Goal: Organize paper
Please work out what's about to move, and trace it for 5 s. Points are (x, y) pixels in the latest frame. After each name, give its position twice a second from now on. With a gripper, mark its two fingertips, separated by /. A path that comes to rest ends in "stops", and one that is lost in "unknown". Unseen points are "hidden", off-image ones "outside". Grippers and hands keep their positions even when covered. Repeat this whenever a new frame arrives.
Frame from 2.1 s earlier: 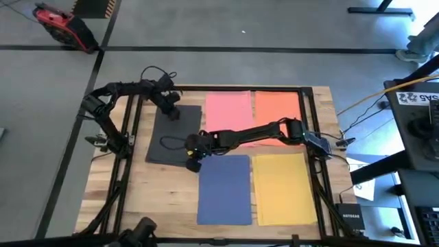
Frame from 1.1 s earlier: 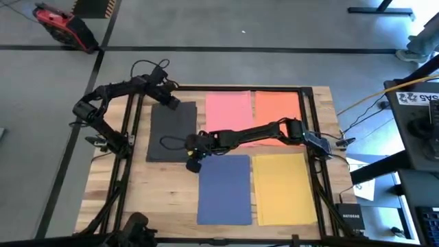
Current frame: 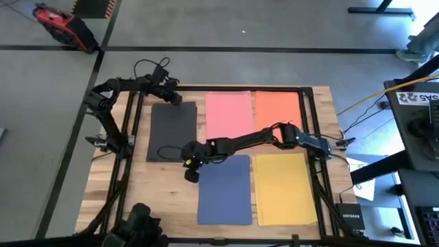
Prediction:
left gripper: (177, 106)/(180, 104) (178, 109)/(182, 107) (178, 110)/(181, 108) (178, 110)/(181, 108) (177, 110)/(181, 108) (177, 110)/(180, 108) (177, 110)/(180, 108) (177, 110)/(180, 108) (179, 104)/(182, 102) (182, 87)/(184, 84) (182, 80)/(182, 78)
right gripper: (191, 158)/(191, 156) (192, 156)/(192, 153) (191, 155)/(191, 152) (191, 155)/(191, 152) (191, 155)/(191, 153) (191, 156)/(191, 154) (190, 156)/(190, 154) (189, 155)/(189, 153) (191, 154)/(191, 151) (198, 149)/(198, 147) (224, 135)/(224, 132)

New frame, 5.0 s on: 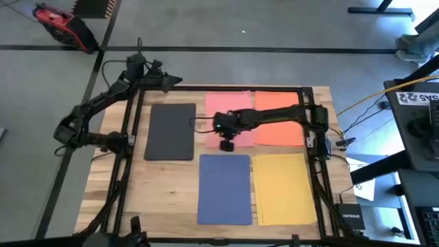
left gripper: (182, 80)/(182, 78) (180, 86)/(181, 84) (183, 86)/(183, 84) (177, 97)/(177, 95) (169, 110)/(169, 108) (160, 123)/(160, 121) (165, 128)/(165, 126) (169, 132)/(169, 130) (170, 132)/(170, 130) (171, 131)/(171, 130) (169, 127)/(169, 126)
right gripper: (224, 135)/(224, 132) (227, 137)/(227, 134) (228, 133)/(228, 130) (244, 129)/(244, 126) (264, 124)/(264, 122) (284, 119)/(284, 117) (276, 126)/(276, 124) (269, 132)/(269, 130) (268, 133)/(268, 131) (268, 132)/(268, 129) (269, 128)/(269, 126)

